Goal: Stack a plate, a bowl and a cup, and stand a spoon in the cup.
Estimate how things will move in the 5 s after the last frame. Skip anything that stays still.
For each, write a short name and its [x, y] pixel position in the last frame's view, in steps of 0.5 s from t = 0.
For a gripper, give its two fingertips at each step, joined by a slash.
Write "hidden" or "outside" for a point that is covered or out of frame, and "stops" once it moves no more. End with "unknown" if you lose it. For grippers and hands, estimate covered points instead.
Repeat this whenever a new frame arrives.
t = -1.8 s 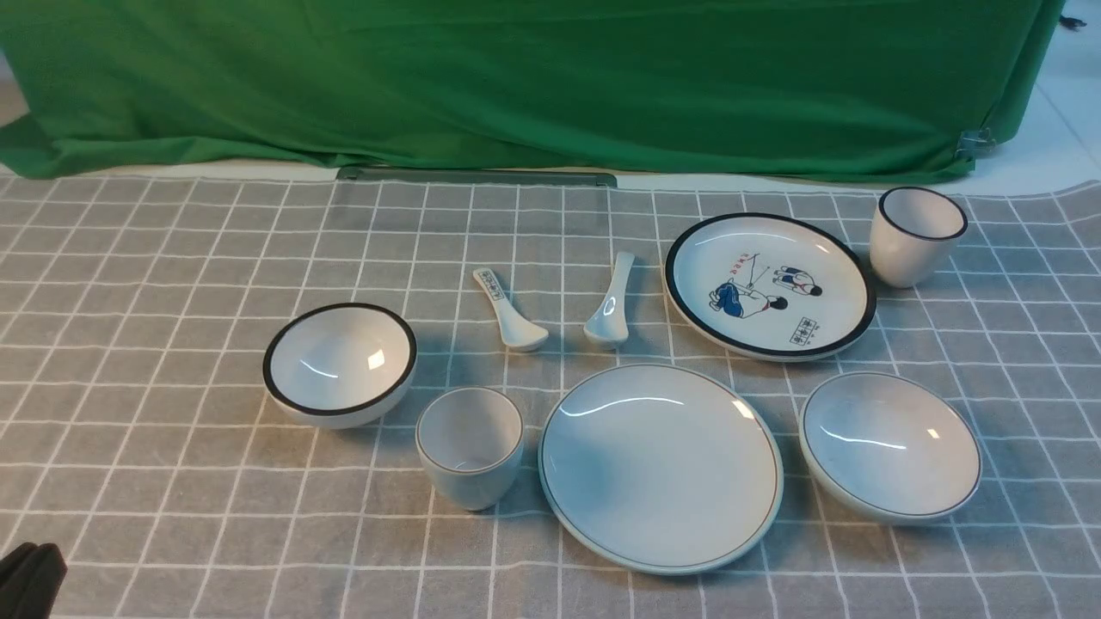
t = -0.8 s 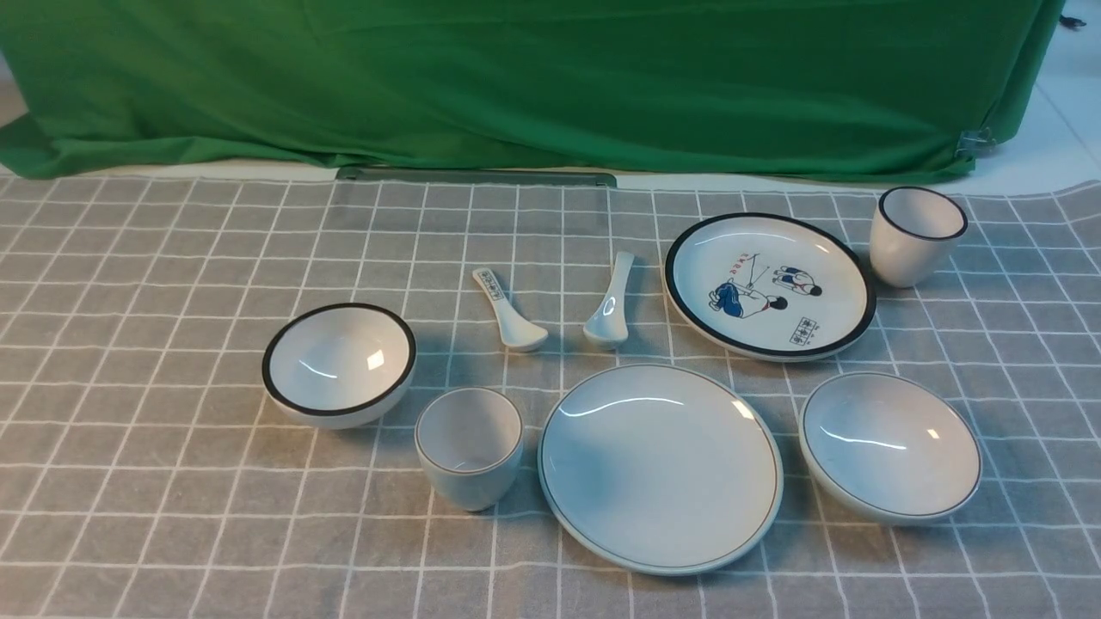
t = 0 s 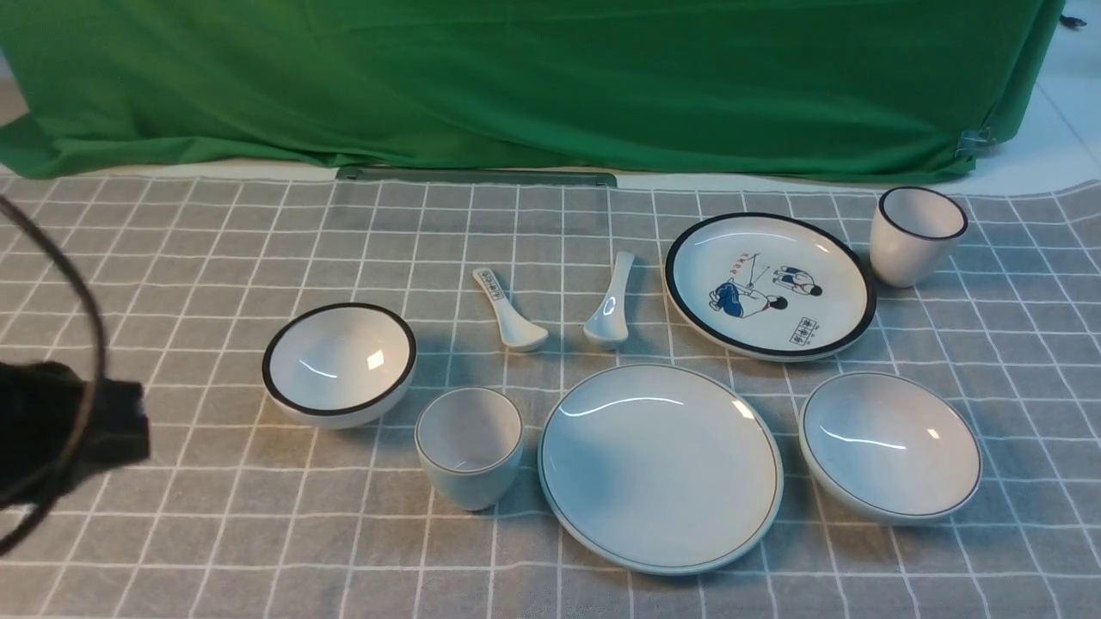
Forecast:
white bowl with thin rim: [889, 447] [889, 447] [889, 447] [864, 384] [760, 388] [669, 426] [669, 433] stops
white cup with thin rim: [470, 447] [470, 447] [470, 447] [470, 447] [470, 447] [470, 447] [470, 447] [470, 447] [470, 447] [470, 447] [558, 379]
robot's left gripper: [119, 431]/[122, 430] [193, 487]/[196, 487] [202, 498]/[205, 498] [202, 501]/[205, 501] [206, 495]/[208, 495] [206, 495]/[209, 495] [224, 488]/[227, 488] [318, 464]/[318, 464] [395, 379]/[423, 381] [412, 423]/[475, 429] [455, 373]/[460, 373]
robot's right gripper: outside [1018, 403]/[1032, 402] [921, 422]/[986, 425] [954, 420]/[964, 420] [747, 360]/[755, 357] [719, 416]/[727, 414] [708, 422]/[743, 413] [865, 258]/[871, 256] [1044, 384]/[1047, 382] stops

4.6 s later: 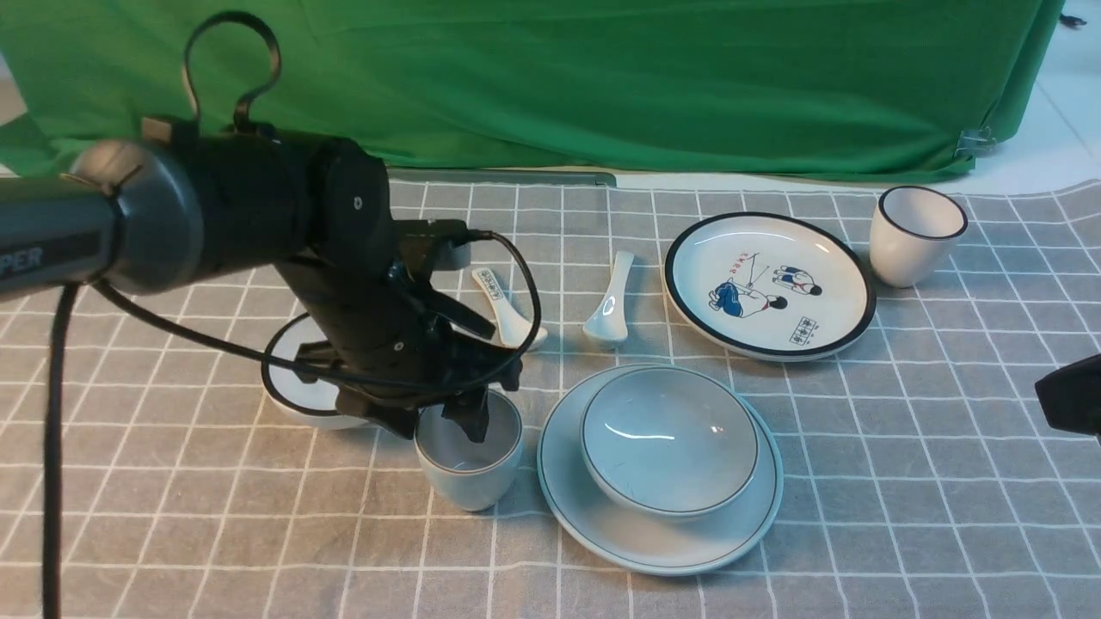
white cup with thin rim: [470, 447] [580, 362] [646, 384] [665, 420] stops
plain white ceramic spoon: [611, 301] hidden hidden [611, 301] [611, 301] [611, 301] [611, 301] [606, 301] [599, 297] [615, 224] [631, 151]
robot's left gripper: [416, 424]/[475, 430] [482, 325]/[486, 325] [619, 397]/[623, 398] [607, 394]/[642, 402] [638, 159]/[678, 163] [613, 218]/[656, 224] [595, 255]/[641, 267] [598, 284]/[635, 295] [606, 290]/[609, 291] [619, 64]/[622, 65] [649, 123]/[653, 125]
robot's right gripper: [1043, 382]/[1049, 379] [1041, 379]/[1049, 375] [1036, 368]/[1046, 363] [1034, 363]/[1045, 358] [1034, 362]/[1045, 357] [1033, 362]/[1045, 357] [1033, 363]/[1046, 357] [1026, 365]/[1040, 358] [1016, 369]/[1033, 361] [1016, 372]/[1034, 363] [1029, 391]/[1048, 382]

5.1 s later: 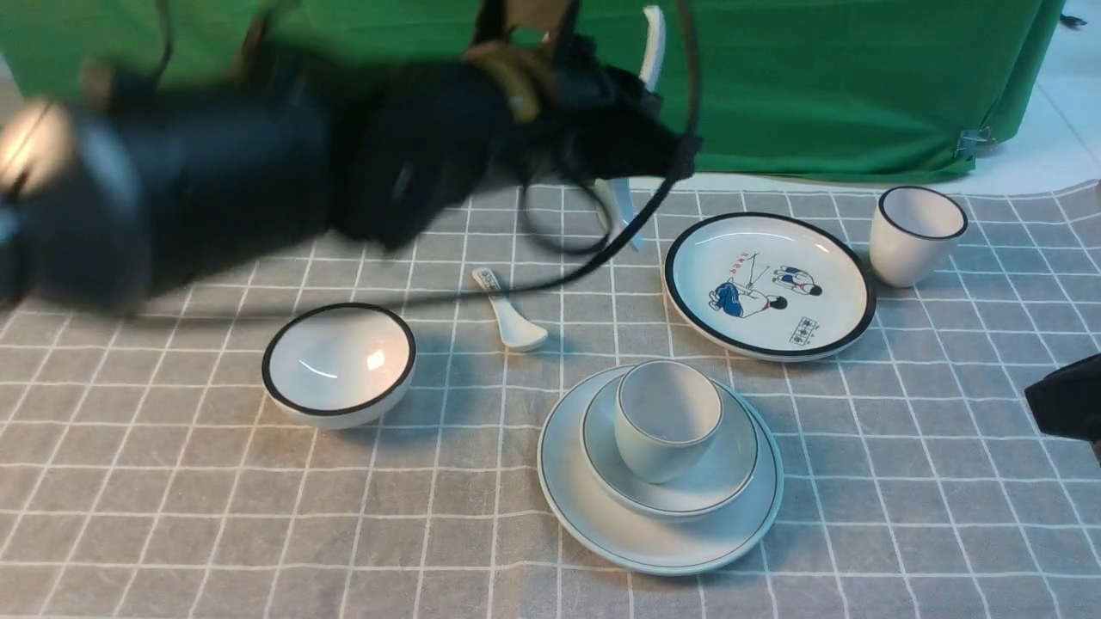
plain white ceramic spoon: [636, 131] [634, 187] [639, 246] [649, 306] [659, 366] stops
robot's left gripper: [640, 101]/[644, 103] [630, 170]/[634, 172] [687, 280]/[690, 282] [680, 308]/[684, 311] [676, 318]/[693, 331] [637, 338]/[670, 359] [533, 340]/[568, 360] [296, 361]/[297, 362] [158, 489]/[159, 489] stops
robot's right gripper: [1032, 386]/[1051, 376] [1027, 372]/[1048, 362] [1025, 371]/[1046, 361] [1024, 371]/[1046, 360] [1024, 371]/[1046, 360] [1024, 371]/[1045, 360] [1024, 371]/[1045, 360] outside outside outside outside

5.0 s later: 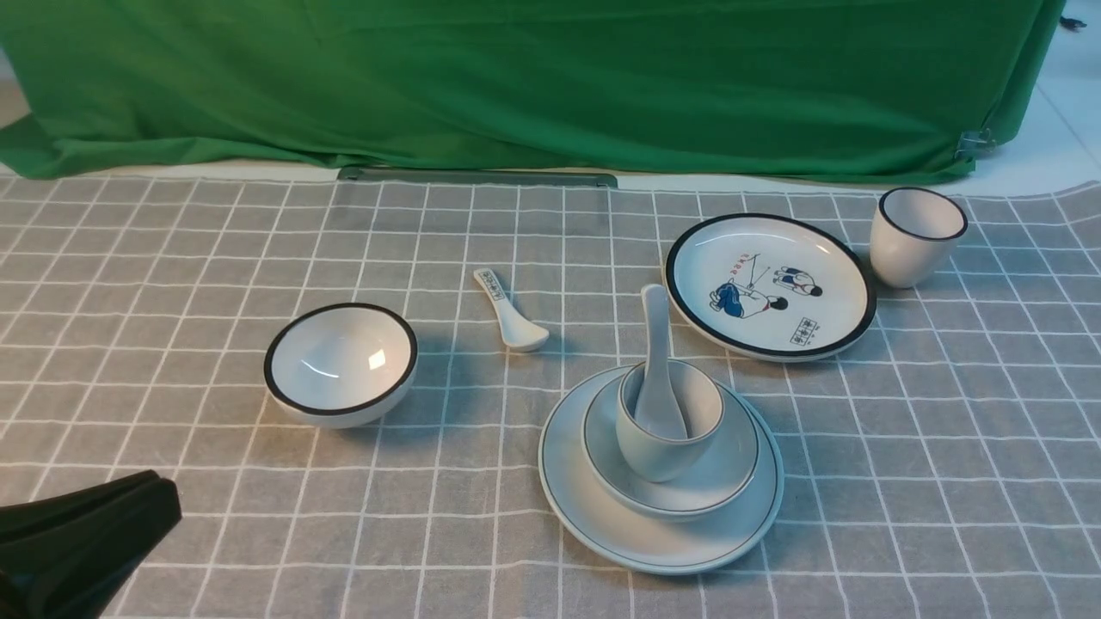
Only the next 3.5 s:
robot's left gripper: [149, 491]/[151, 492] [10, 516]/[12, 516] [34, 561]/[36, 561] stops

